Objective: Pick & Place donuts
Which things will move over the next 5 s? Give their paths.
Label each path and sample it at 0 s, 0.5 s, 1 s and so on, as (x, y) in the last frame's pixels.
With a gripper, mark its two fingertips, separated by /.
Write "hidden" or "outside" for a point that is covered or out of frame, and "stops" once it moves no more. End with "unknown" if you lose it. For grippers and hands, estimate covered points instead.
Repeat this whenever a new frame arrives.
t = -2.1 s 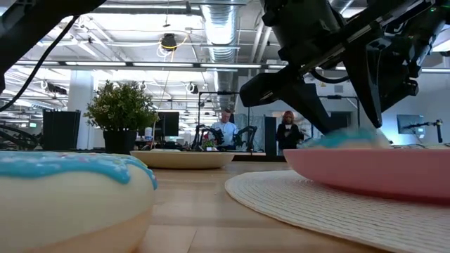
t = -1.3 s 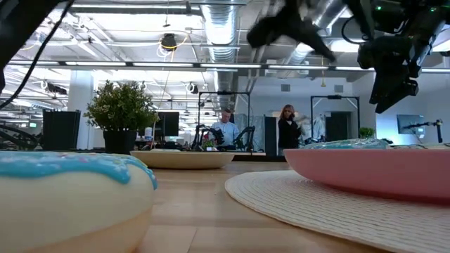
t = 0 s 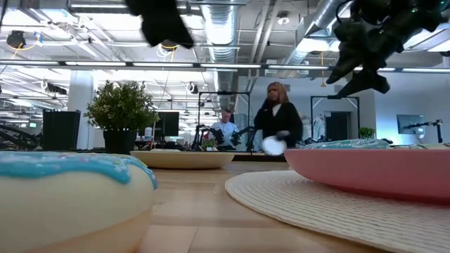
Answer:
small cream pastry: hidden hidden hidden hidden hidden hidden hidden hidden (229, 86) (210, 124) (198, 147)
robot's left gripper: (194, 47)/(194, 47) (137, 30)/(137, 30) (121, 47)/(121, 47) (110, 65)/(110, 65) stops
robot's right gripper: (328, 85)/(336, 97) (322, 103)/(338, 108) (332, 137)/(360, 135) (337, 167)/(369, 163) (338, 165)/(365, 164) (342, 169)/(371, 168) (343, 168)/(364, 168) (335, 161)/(351, 162) (220, 83)/(230, 94) (186, 127)/(198, 131) (190, 151)/(203, 153)

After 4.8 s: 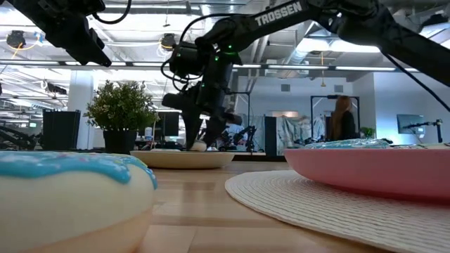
robot's left gripper: (110, 64)/(110, 64) (110, 65)/(110, 65) (118, 63)/(118, 62) (131, 74)/(127, 67) (154, 59)/(158, 51) (190, 88)/(206, 83) (189, 119)/(206, 120) (172, 139)/(188, 142) (162, 146)/(179, 149) (166, 149)/(183, 152) (167, 149)/(184, 151)
robot's right gripper: (190, 148)/(202, 150) (187, 151)/(205, 153) (214, 119)/(227, 122) (247, 65)/(252, 72) (341, 76)/(346, 83) (382, 89)/(386, 97) (380, 93)/(384, 99) (375, 93)/(379, 97) (371, 91)/(376, 95) stops

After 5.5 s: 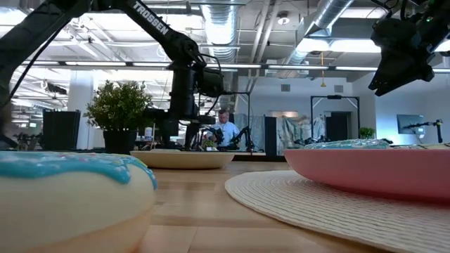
blue frosted donut with sprinkles: (346, 154) (346, 154) (346, 154) (346, 154) (346, 154) (346, 154) (346, 154) (346, 154) (346, 154) (338, 154) (326, 155)
white frosted donut: (166, 156) (166, 156) (166, 156) (173, 150) (202, 128) (238, 98) (258, 70) (313, 21) (403, 29) (437, 89) (420, 145)
pink plate: (388, 173) (388, 173) (388, 173) (388, 173) (388, 173) (388, 173) (388, 173) (388, 173) (388, 173) (383, 172) (374, 170)
robot's left gripper: (167, 148)/(184, 151) (167, 158)/(184, 161) (169, 158)/(181, 161) (171, 156)/(180, 158) (204, 128)/(213, 129) (248, 90)/(257, 87) (261, 65)/(268, 57) outside outside outside (393, 149)/(386, 158)
robot's right gripper: (372, 91)/(377, 95) (372, 91)/(377, 96) (372, 91)/(377, 96) (372, 91)/(377, 96) (373, 91)/(377, 96) (373, 92)/(377, 95) (373, 91)/(377, 95) (373, 92)/(377, 95) (379, 95)/(382, 99) stops

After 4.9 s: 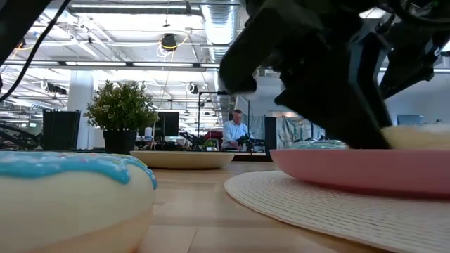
blue frosted donut with sprinkles: (328, 155) (318, 156) stops
white frosted donut: (424, 145) (404, 148) (395, 151) (387, 153) stops
pink plate: (376, 171) (366, 169) (364, 169) stops
robot's left gripper: (398, 147)/(389, 156) (379, 151)/(377, 159) (384, 133)/(392, 142) (367, 52)/(391, 42) (340, 60)/(340, 59) (302, 71)/(302, 71) (248, 95)/(248, 95) (146, 75)/(146, 75) (108, 66)/(108, 66) (104, 60)/(104, 60) (102, 63)/(102, 63)
robot's right gripper: (380, 95)/(383, 99) (380, 95)/(382, 98) (379, 95)/(382, 98) (379, 95)/(382, 98) (378, 95)/(381, 98) (371, 88)/(374, 93) (344, 81)/(349, 88) (332, 127)/(350, 129) (336, 156)/(361, 157) (338, 167)/(360, 167) (340, 166)/(356, 166)

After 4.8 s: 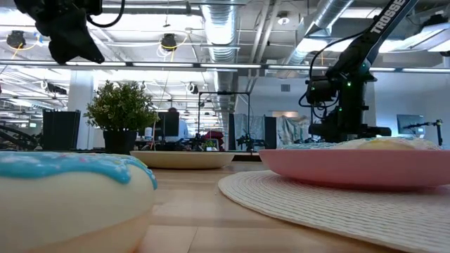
small cream pastry: hidden hidden (281, 92) (212, 98) hidden hidden hidden hidden hidden hidden hidden
robot's left gripper: (103, 62)/(103, 62) (102, 63)/(102, 63) (102, 62)/(102, 62) (102, 62)/(102, 62) (102, 62)/(102, 62) (100, 62)/(100, 62) (101, 61)/(101, 61) (106, 68)/(108, 58) (102, 107)/(104, 101) (89, 147)/(95, 147) (90, 168)/(96, 172)
robot's right gripper: (338, 166)/(357, 166) (340, 162)/(355, 163) (272, 88)/(281, 100) (201, 94)/(211, 104) (180, 148)/(191, 152) (179, 139)/(193, 144) (213, 96)/(222, 104) (289, 90)/(298, 100) (345, 86)/(355, 98) (366, 92)/(374, 104) (368, 94)/(377, 106)

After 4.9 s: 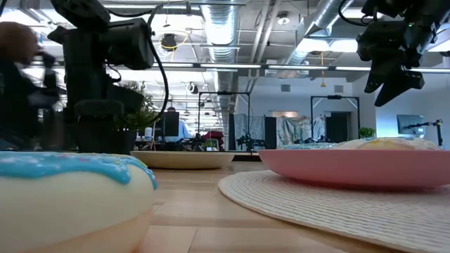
small cream pastry: hidden (103, 149) (140, 125) (164, 135) hidden hidden hidden hidden hidden hidden hidden
robot's left gripper: (91, 166)/(97, 169) (89, 168)/(94, 171) (142, 116)/(150, 115) (160, 140)/(168, 141) (157, 143)/(168, 145) (173, 107)/(189, 99) (199, 67)/(199, 66) (170, 67)/(170, 67) (135, 79)/(135, 79) (111, 63)/(111, 63) (101, 69)/(101, 69)
robot's right gripper: (368, 94)/(377, 106) (368, 94)/(376, 106) (367, 93)/(375, 105) (366, 92)/(375, 105) (366, 92)/(374, 104) (360, 88)/(367, 101) (360, 88)/(367, 101) (328, 97)/(341, 103) (314, 138)/(328, 139) (307, 157)/(321, 157) (309, 163)/(319, 163)

